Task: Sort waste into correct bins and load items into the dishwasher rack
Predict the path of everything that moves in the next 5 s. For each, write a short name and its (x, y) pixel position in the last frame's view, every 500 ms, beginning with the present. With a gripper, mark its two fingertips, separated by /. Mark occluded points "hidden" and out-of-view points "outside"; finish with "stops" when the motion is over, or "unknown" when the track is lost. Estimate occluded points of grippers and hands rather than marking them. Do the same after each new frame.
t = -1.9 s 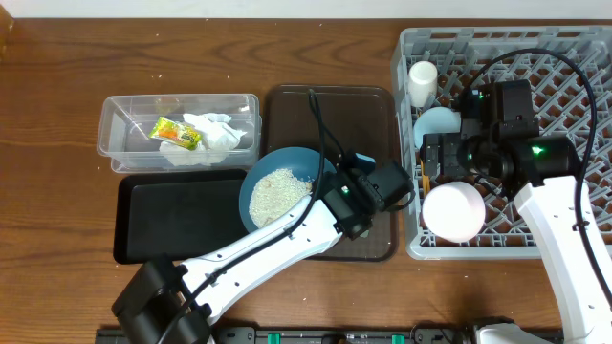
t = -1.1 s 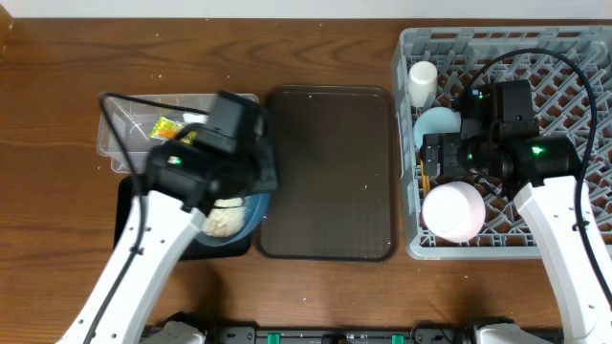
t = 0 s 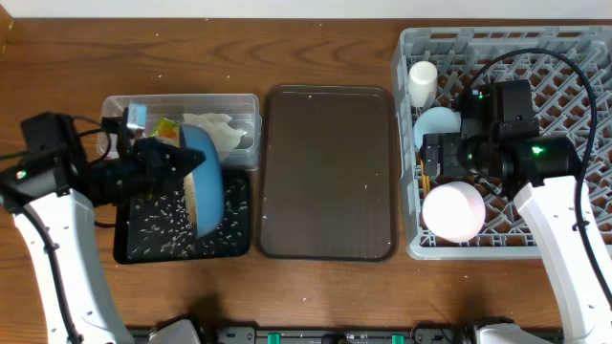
dark blue plate: (202, 181) (188, 178) (176, 178) (171, 178) (185, 177) (220, 180) (263, 184) (306, 189) (320, 190) stops
robot's left gripper: (200, 158)/(201, 158) (179, 159)/(179, 158) (158, 160)/(158, 160) (155, 162)/(154, 161) (161, 162)/(161, 161) (263, 156)/(263, 156) (347, 182)/(348, 183) (353, 178)/(359, 179) (313, 146)/(343, 146) (91, 178)/(123, 142) (75, 197)/(106, 154)
robot's right gripper: (422, 152)/(472, 150) (422, 152)/(472, 150) (422, 152)/(472, 150) (422, 152)/(472, 150) (422, 152)/(472, 150) (422, 152)/(472, 150) (422, 152)/(472, 150) (422, 152)/(472, 150) (422, 152)/(472, 150) (384, 151)/(420, 150) (282, 206)/(299, 193)

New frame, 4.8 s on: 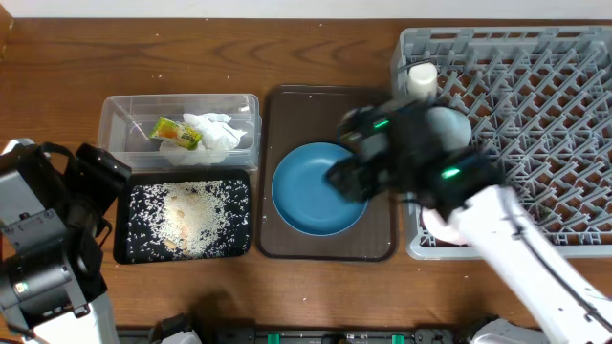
dark blue plate: (320, 188) (321, 188) (321, 187) (321, 183) (393, 114) (463, 55) (475, 56) (476, 64) (496, 82) (503, 91) (504, 100)
robot's right gripper: (320, 181)/(344, 170) (279, 218)/(290, 207) (285, 220)/(291, 214) (288, 214)/(288, 214) (306, 136)/(306, 136) (470, 68)/(470, 68) (477, 70)/(477, 70) (482, 77)/(482, 77) (528, 84)/(528, 83) (570, 86)/(572, 91) (533, 74)/(544, 80)

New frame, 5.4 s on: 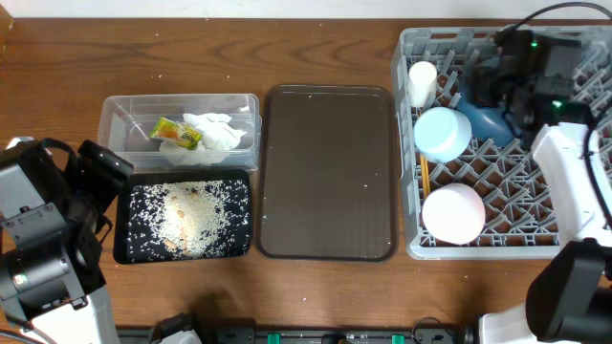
robot's left gripper: (75, 197)/(107, 153) (75, 197)/(107, 153) (75, 197)/(107, 152) (75, 197)/(107, 153) (75, 197)/(107, 152) (75, 197)/(107, 152) (75, 197)/(107, 152) (75, 197)/(107, 152) (75, 197)/(107, 152) (129, 189)/(147, 144) (178, 173)/(205, 141)
robot's right gripper: (464, 75)/(495, 75) (454, 102)/(502, 101) (455, 102)/(502, 101) (505, 103)/(578, 100) (513, 227)/(602, 215) (453, 188)/(516, 176) (433, 201)/(485, 190) stops

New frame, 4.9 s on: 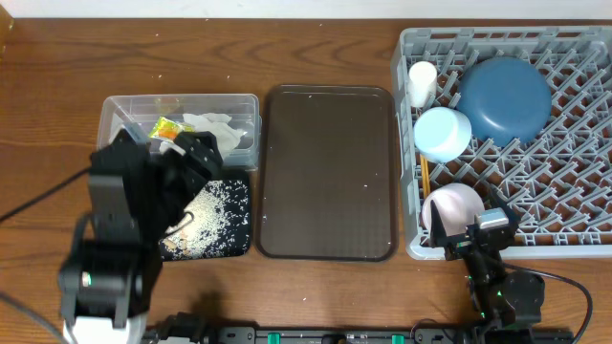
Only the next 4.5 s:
robot's left gripper: (182, 170)/(209, 135) (157, 189)/(184, 164) (154, 177)/(189, 169) (167, 188)/(207, 181) (175, 195)/(221, 194) stops

